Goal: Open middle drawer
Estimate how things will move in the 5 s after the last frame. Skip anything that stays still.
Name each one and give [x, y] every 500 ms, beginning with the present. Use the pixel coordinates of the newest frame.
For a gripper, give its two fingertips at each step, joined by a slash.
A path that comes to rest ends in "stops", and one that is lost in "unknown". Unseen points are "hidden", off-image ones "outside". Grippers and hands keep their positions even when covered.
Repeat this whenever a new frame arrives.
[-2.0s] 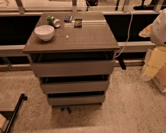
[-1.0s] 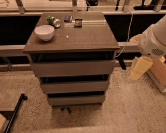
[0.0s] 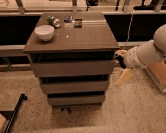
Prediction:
robot gripper: [116, 52]/[116, 85] [104, 60]/[103, 92] [94, 68]/[92, 97] [85, 75]/[82, 101] [83, 79]/[79, 103] [84, 82]/[79, 103] [88, 82]/[81, 102] [93, 81]/[86, 99] [95, 79]/[88, 96] [96, 78]/[89, 94] [95, 78]/[89, 91]

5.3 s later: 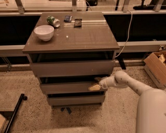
gray drawer: [74, 84] [74, 85] [74, 86] [74, 87] [75, 87] [75, 87] [74, 88] [74, 89] stops
robot gripper: [94, 78]/[89, 89] [93, 81]/[89, 89] [91, 83]/[89, 89] [91, 85]/[90, 89] [92, 85]/[90, 90] [95, 84]/[91, 93] [98, 84]/[91, 98] [98, 86]/[91, 100] [98, 86]/[91, 101] [97, 88]/[92, 99] [96, 90]/[92, 97]

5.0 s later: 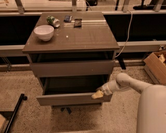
gray drawer: [74, 90] [74, 91] [74, 91] [74, 91] [74, 91] [75, 92] [75, 93] [75, 94] [75, 95] [75, 96] [74, 98]
robot gripper: [96, 90]/[92, 97] [95, 91]/[92, 98] [94, 92]/[93, 99] [94, 93]/[92, 99] [94, 93]/[92, 100] [97, 93]/[92, 105] [98, 92]/[92, 109] [98, 93]/[92, 111] [99, 95]/[93, 113] [98, 101]/[95, 112] [98, 105]/[97, 112]

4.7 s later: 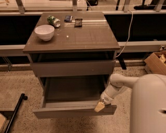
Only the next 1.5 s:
robot gripper: [98, 104]/[96, 111] [98, 105]/[97, 112] [98, 106]/[97, 116] [98, 106]/[96, 119]

